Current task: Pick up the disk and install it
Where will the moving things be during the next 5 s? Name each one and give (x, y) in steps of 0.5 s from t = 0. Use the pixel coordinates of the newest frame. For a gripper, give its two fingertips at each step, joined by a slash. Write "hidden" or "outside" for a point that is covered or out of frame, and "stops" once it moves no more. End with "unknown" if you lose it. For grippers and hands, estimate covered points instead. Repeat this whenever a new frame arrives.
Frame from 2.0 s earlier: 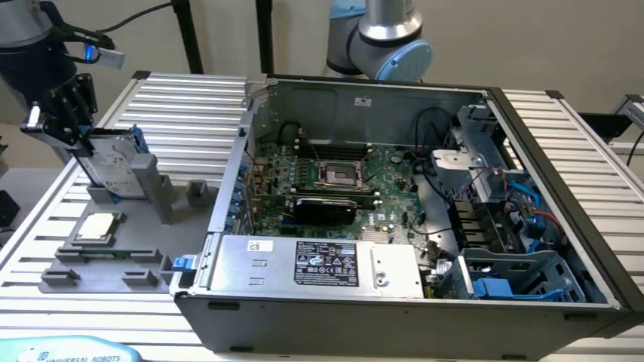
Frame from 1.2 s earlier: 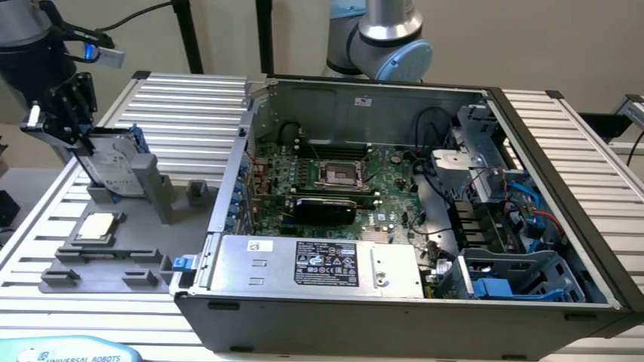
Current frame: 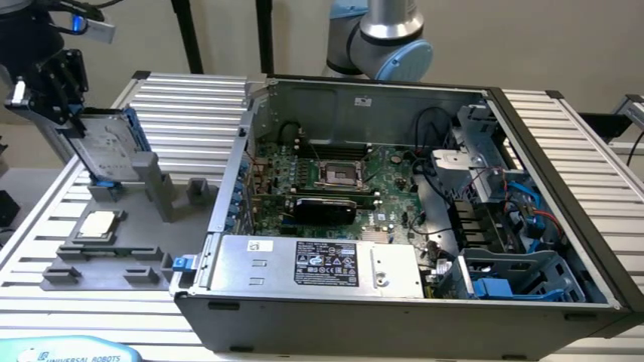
hard disk in blue caddy: (112, 148) (107, 136) (101, 123) (98, 111) (97, 97) (101, 81) (110, 65) (121, 49) (138, 39) (154, 28) (171, 22)
gripper: (84, 126)/(77, 137) (78, 114)/(71, 124) (72, 101)/(65, 111) (69, 87)/(61, 97) (68, 72)/(60, 81) (73, 56)/(65, 65) (83, 38)/(75, 48) (94, 21)/(86, 30) (107, 6)/(99, 15) outside/(115, 4) outside

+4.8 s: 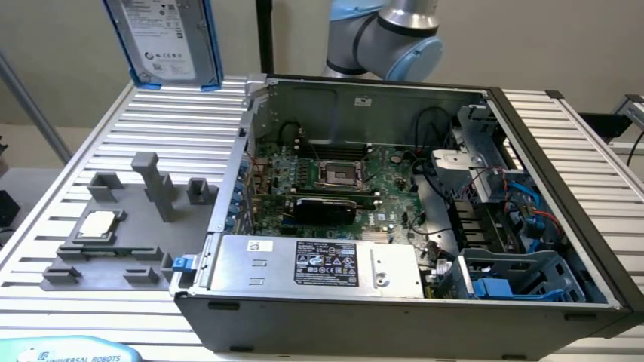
hard disk in blue caddy: (164, 22) (183, 21) (201, 19) (221, 22) (240, 24) (260, 27) (281, 31) (304, 34) (327, 39) (350, 42) (373, 45)
gripper: outside outside outside outside outside/(207, 2) outside/(229, 6) outside/(251, 9) (275, 3)/(274, 13) (297, 6)/(297, 17) (320, 10)/(321, 21) (343, 14)/(345, 24)

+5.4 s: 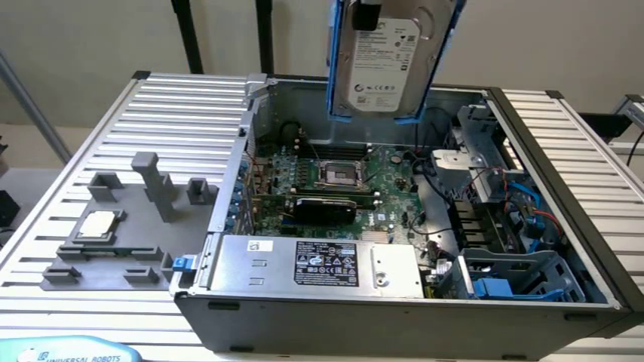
hard disk in blue caddy: (391, 48) (417, 55) (439, 63) (459, 72) (478, 81) (495, 96) (512, 110) (529, 125) (548, 142) (568, 162) (582, 180)
gripper: (362, 17)/(365, 28) (386, 21)/(390, 33) (409, 28)/(415, 40) (428, 36)/(434, 49) (444, 46)/(452, 60) (462, 57)/(472, 72) (481, 71)/(491, 87) (499, 87)/(512, 105) (521, 104)/(534, 124) (545, 126)/(561, 148) (563, 144)/(580, 167)

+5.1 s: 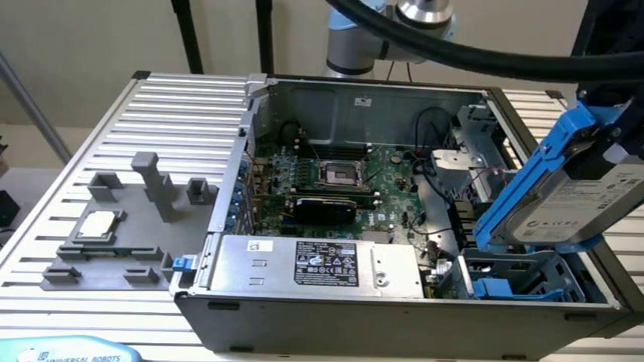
hard disk in blue caddy: (585, 184) (581, 192) (577, 200) (572, 206) (569, 211) (569, 211) (568, 210) (565, 210) (561, 211) stops
gripper: (565, 146)/(582, 170) (569, 156)/(586, 179) (565, 165)/(581, 188) (562, 173)/(577, 196) (560, 176)/(575, 199) (560, 176)/(575, 199) (560, 175)/(575, 198) (557, 175)/(572, 197) (552, 176)/(567, 197) (549, 178)/(564, 199) (548, 179)/(562, 200)

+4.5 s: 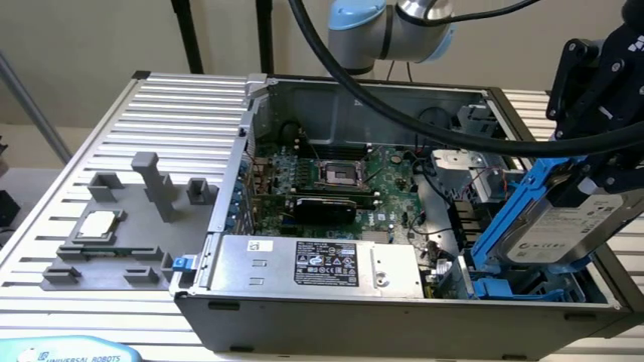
hard disk in blue caddy: (560, 213) (558, 214) (556, 216) (554, 219) (553, 221) (552, 223) (550, 225) (549, 226) (547, 227) stops
gripper: (549, 178)/(564, 199) (548, 179)/(562, 200) (547, 181)/(562, 202) (545, 184)/(559, 205) (545, 186)/(558, 206) (544, 188)/(558, 209) (542, 191)/(555, 212) (540, 193)/(553, 213) (538, 194)/(551, 215) stops

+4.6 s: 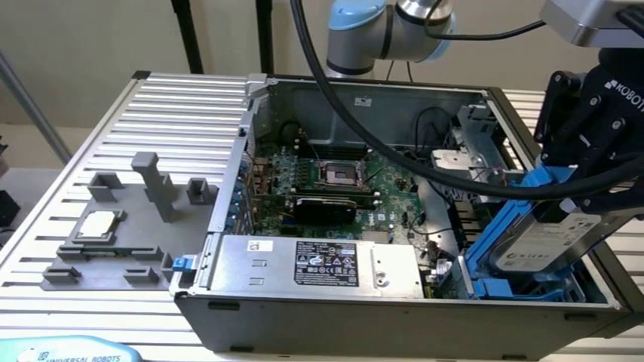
hard disk in blue caddy: (545, 228) (544, 230) (542, 231) (541, 233) (539, 236) (536, 239) (534, 242) (532, 246) (530, 249) (528, 253) (526, 257)
gripper: (536, 195)/(548, 215) (534, 194)/(546, 214) (532, 196)/(544, 216) (529, 199)/(541, 219) (527, 202)/(538, 222) (525, 206)/(536, 226) (523, 210)/(534, 230) (521, 214)/(532, 234) (519, 219)/(530, 239) (516, 223)/(526, 243) (513, 227)/(523, 247)

